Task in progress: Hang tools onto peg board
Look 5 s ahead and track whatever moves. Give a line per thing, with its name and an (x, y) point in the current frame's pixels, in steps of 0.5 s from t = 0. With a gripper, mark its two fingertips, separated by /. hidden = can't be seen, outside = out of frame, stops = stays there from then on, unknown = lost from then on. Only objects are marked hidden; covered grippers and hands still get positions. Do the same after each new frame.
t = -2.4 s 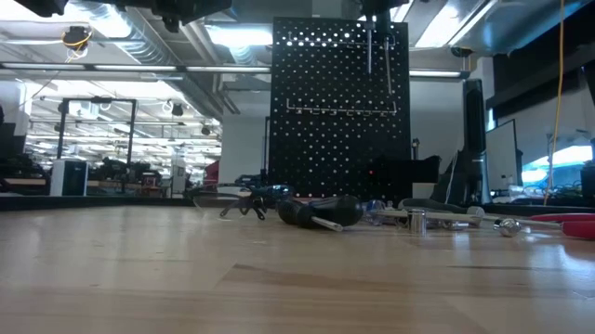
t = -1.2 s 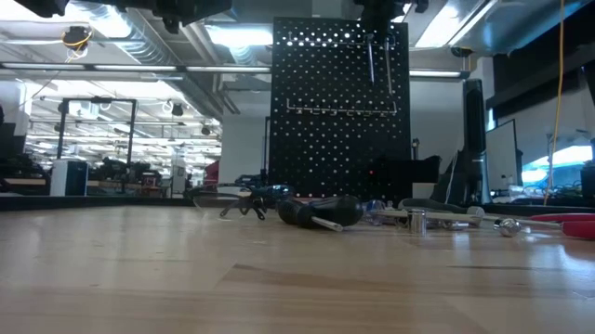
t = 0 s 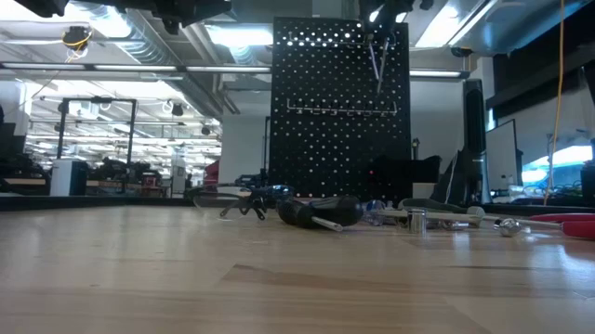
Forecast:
robot's right gripper: (363, 14)/(377, 18) outside outside (347, 9)/(361, 3) (354, 10)/(368, 2) outside (361, 22)/(370, 19) (382, 64)/(386, 72) (462, 143)/(468, 150) (456, 190)/(465, 192) (451, 204)/(460, 202)

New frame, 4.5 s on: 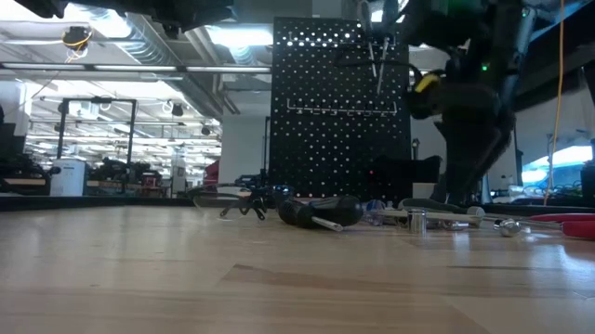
gray-handled flathead screwdriver: (448, 210) (448, 210) (450, 210) (451, 210) (457, 203) (442, 152) (403, 69) (378, 31) (365, 24) (351, 17) (355, 23)
robot's right gripper: (456, 190)/(465, 192) (451, 204)/(460, 202) (462, 215)/(467, 214) (463, 215)/(467, 214) (458, 208)/(461, 207) (428, 146)/(432, 148) (378, 45)/(383, 47) outside outside (347, 1)/(353, 4) (354, 9)/(359, 11)

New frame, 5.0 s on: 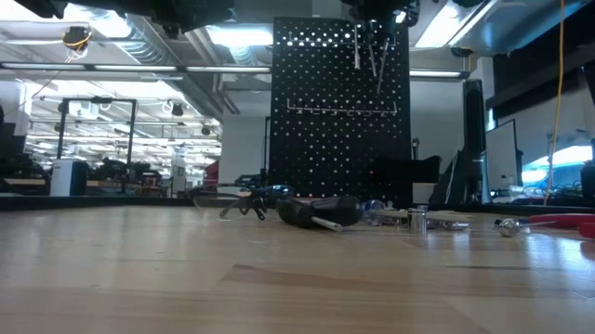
gray-handled flathead screwdriver: (355, 23) (355, 32) (356, 36) stops
robot's right gripper: (354, 9)/(359, 11) (351, 20)/(357, 22) (353, 29)/(359, 30) (352, 30)/(363, 32) (350, 16)/(364, 18) outside (338, 32)/(346, 35) (371, 45)/(382, 44) (374, 49)/(384, 48) (372, 67)/(372, 66) (364, 68)/(366, 68)

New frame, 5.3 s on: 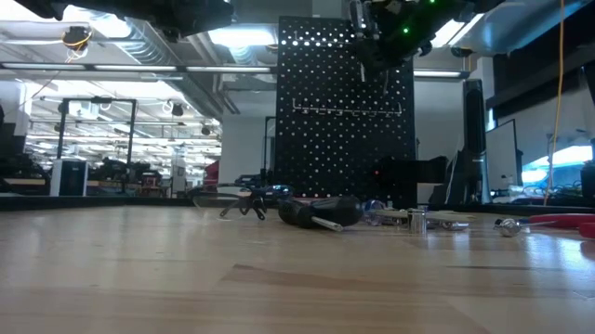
thick black-handled screwdriver: (337, 211) (337, 211) (337, 211) (337, 211) (337, 211) (337, 211) (337, 211) (337, 211) (337, 211) (355, 211) (360, 211)
robot's right gripper: (370, 69)/(371, 69) (373, 46)/(375, 45) (364, 41)/(366, 41) (348, 92)/(353, 100) (351, 153)/(360, 162) (327, 162)/(338, 174) (306, 130)/(316, 150) (270, 137)/(281, 158) (286, 177)/(303, 187) (299, 195)/(317, 202) (299, 201)/(318, 207)

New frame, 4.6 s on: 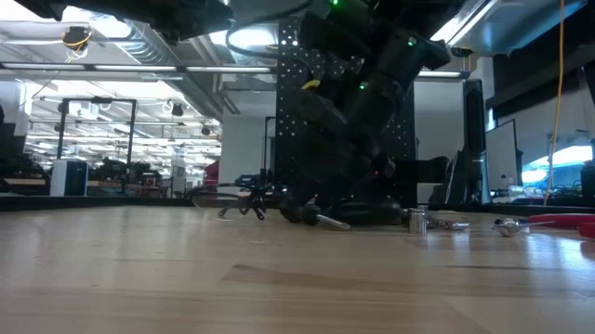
black-handled nut driver: (311, 215) (319, 215) (328, 215) (333, 195) (335, 140) (338, 65) (326, 27) (315, 4) (306, 4) (300, 4) (305, 8)
thick black-handled screwdriver: (359, 212) (361, 211) (364, 210) (359, 209) (330, 209) (259, 208) stops
safety glasses: (238, 201) (237, 201) (235, 201) (234, 201) (233, 201) (224, 200) stops
robot's left gripper: (231, 24)/(233, 15) (231, 24)/(233, 15) (231, 25)/(233, 16) (231, 25)/(233, 15) (231, 25)/(233, 15) (231, 25)/(233, 16) (231, 25)/(233, 16) (231, 25)/(233, 15) (234, 35)/(237, 27) (238, 38)/(241, 32) (237, 42)/(240, 35)
robot's right gripper: (302, 197)/(320, 204) (301, 204)/(320, 210) (307, 219)/(322, 224) (316, 205)/(325, 207) (309, 126)/(316, 130) (325, 54)/(332, 57) outside/(320, 3) outside outside outside outside/(306, 3)

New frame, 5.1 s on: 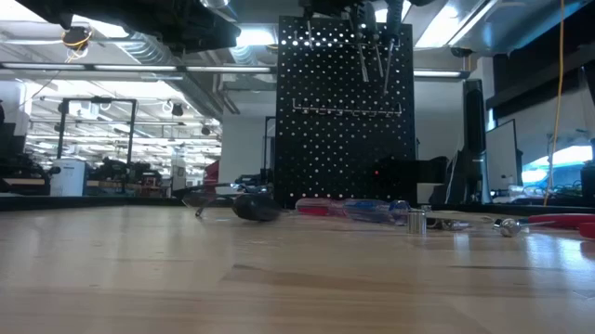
black-handled nut driver: (307, 8) (307, 11) (305, 12) (298, 7) (291, 3) hidden hidden hidden hidden hidden hidden
robot's left gripper: (237, 42)/(240, 35) (237, 40)/(240, 33) (238, 38)/(241, 31) (238, 38)/(241, 31) (238, 34)/(242, 26) outside outside outside outside outside outside
robot's right gripper: outside/(309, 3) (306, 4)/(312, 8) (304, 13)/(311, 17) (304, 17)/(310, 20) outside outside outside outside outside outside outside

